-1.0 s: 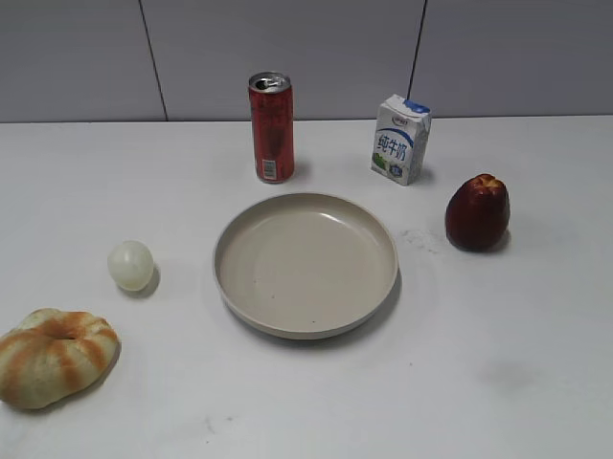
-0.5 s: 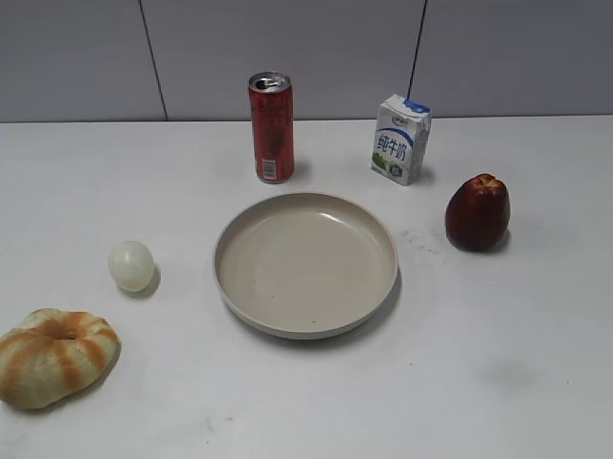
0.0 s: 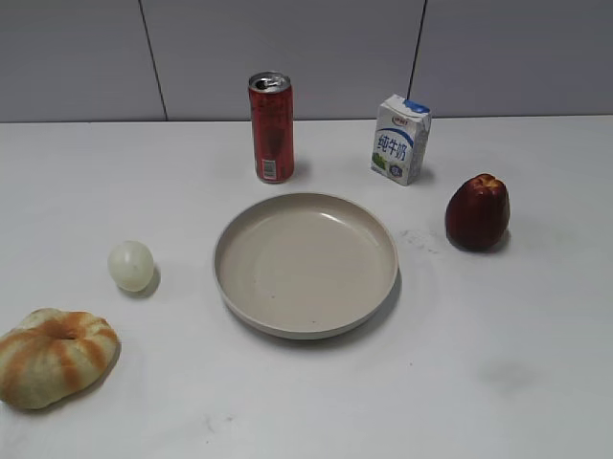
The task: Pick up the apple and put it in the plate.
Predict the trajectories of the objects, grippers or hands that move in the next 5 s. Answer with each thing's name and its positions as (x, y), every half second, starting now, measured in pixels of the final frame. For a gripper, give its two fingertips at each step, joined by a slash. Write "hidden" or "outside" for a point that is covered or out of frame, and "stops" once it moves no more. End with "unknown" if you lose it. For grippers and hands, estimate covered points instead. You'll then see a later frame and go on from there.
dark red apple: (477, 212) (477, 212) (477, 212) (477, 212) (477, 212) (477, 212) (479, 207) (405, 194) (313, 218) (286, 247) (286, 256)
black robot gripper: outside outside (607, 184)/(611, 180) (522, 153)/(584, 150) (470, 162)/(526, 156) (460, 203)/(511, 199) (460, 204)/(513, 196) (385, 195)/(437, 179) (294, 222)/(341, 199) (261, 235)/(309, 208) (250, 214)/(302, 188)

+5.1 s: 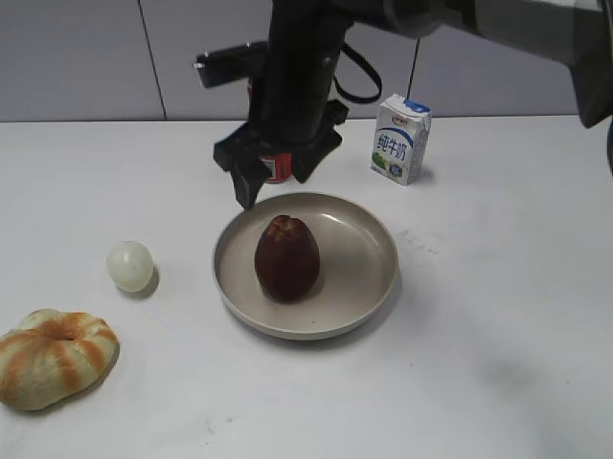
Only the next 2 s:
black robot gripper: (247, 209)/(301, 183) (338, 145)/(396, 129) (534, 97)/(599, 95) outside outside

